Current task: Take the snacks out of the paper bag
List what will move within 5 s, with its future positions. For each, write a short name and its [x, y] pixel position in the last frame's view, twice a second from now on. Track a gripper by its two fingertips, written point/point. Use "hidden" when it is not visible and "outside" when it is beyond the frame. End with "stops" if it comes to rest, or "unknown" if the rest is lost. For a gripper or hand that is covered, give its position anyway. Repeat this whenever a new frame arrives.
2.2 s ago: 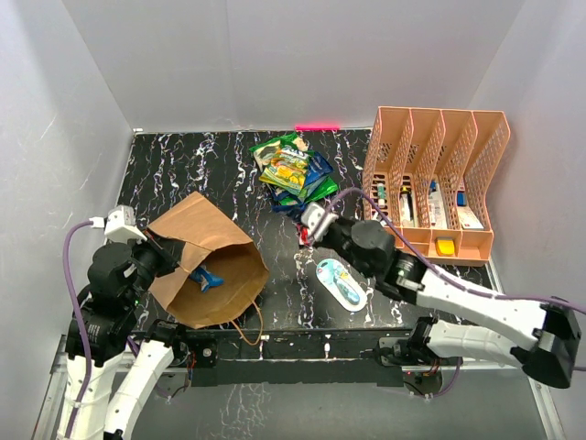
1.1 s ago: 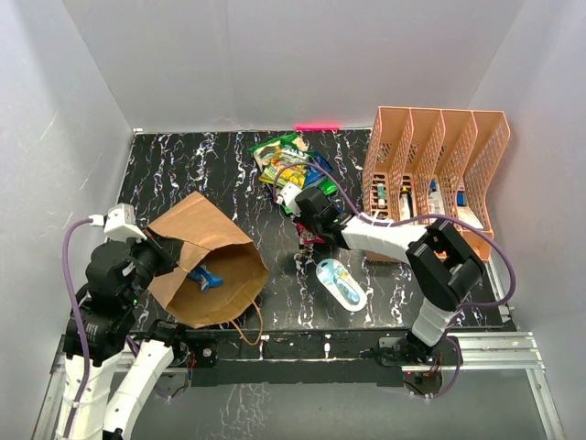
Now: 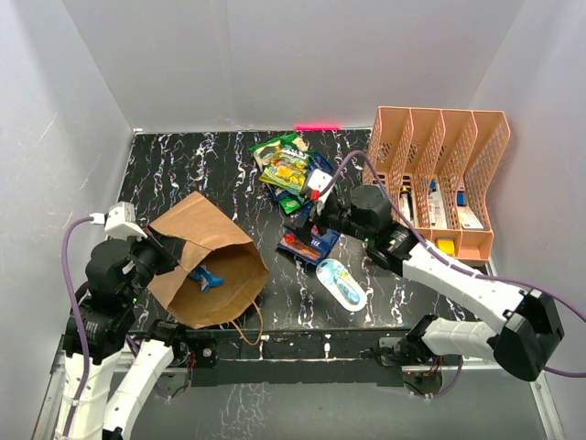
small bright blue snack packet: [205, 278] [205, 278] [205, 278] [205, 278] [205, 278] [213, 280] [250, 280] [298, 220] [314, 204] [311, 213] [312, 229]
robot's right gripper: [282, 223]/[298, 195] [247, 319]/[241, 283] [217, 304]/[206, 277] [202, 292]/[194, 277] [200, 285]/[198, 280] [210, 283]/[210, 281] [256, 284]/[256, 282] [305, 228]/[305, 226] [320, 207]/[321, 207] [308, 212]/[310, 211] [308, 214]/[319, 204]

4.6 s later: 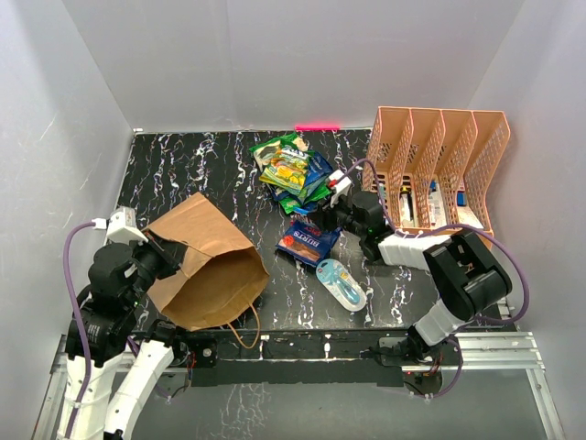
brown paper bag: [207, 262] [207, 262] [207, 262] [204, 261] [200, 258] [197, 257] [191, 253] [197, 256] [211, 265] [208, 267] [203, 264]
small bright blue snack packet: [309, 215] [312, 234] stops
teal Fox's candy bag: hidden hidden hidden hidden hidden hidden hidden hidden [200, 274] [205, 284] [201, 287]
robot's right gripper: [307, 214]/[313, 210] [305, 217]/[316, 205] [254, 296]/[253, 269] [213, 302]/[206, 275] [185, 284]/[181, 254] [175, 273]/[175, 244] [174, 246]/[175, 239] [191, 244]/[191, 243] [209, 268]/[209, 267] [209, 276]/[209, 275] [211, 286]/[211, 283]

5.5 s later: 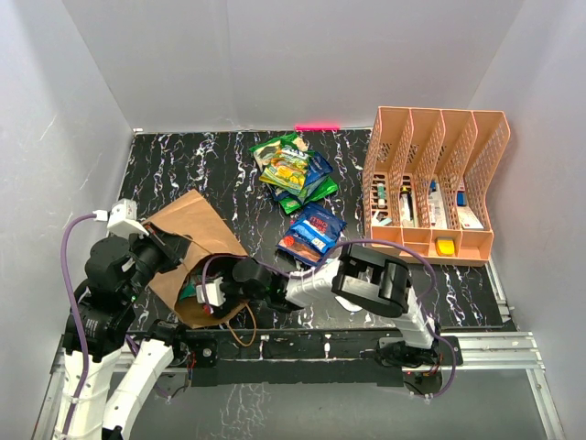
brown paper bag: [198, 259] [197, 259] [198, 258] [199, 259] [201, 256] [208, 250] [218, 246] [212, 250] [200, 255] [190, 254] [188, 255]
teal Fox's candy bag: [195, 285] [192, 283] [193, 284] [205, 278] [230, 259] [261, 219] [291, 180] [303, 160] [306, 157] [310, 183] [311, 213]
robot's left gripper: [189, 236]/[189, 236] [190, 237]/[190, 237] [186, 232]/[186, 232] [183, 227]/[183, 227] [186, 219]/[186, 219] [184, 179]/[184, 179] [174, 160]/[174, 160] [160, 194]/[160, 194] [149, 217]/[160, 209] [120, 215]/[149, 195] [101, 216]/[135, 199]
robot's right gripper: [210, 294]/[207, 265] [202, 282]/[201, 271] [206, 281]/[206, 274] [220, 277]/[220, 270] [245, 263]/[245, 256] [298, 198]/[303, 192] [318, 178]/[325, 172] [312, 180]/[318, 174] [321, 164]/[327, 159] [318, 199]/[322, 195] [316, 223]/[323, 215]

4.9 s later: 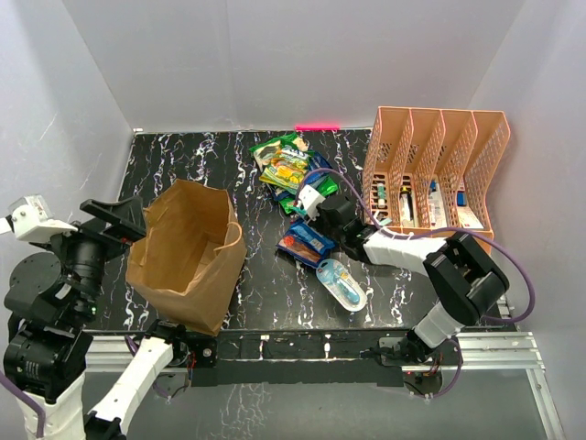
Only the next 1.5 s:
robot's left gripper: [104, 216]/[137, 197] [106, 213]/[142, 200] [105, 182]/[143, 172] [94, 154]/[137, 148]
robot's right gripper: [321, 221]/[324, 217] [308, 222]/[333, 201] [376, 148]/[416, 147] [443, 140]/[484, 143]

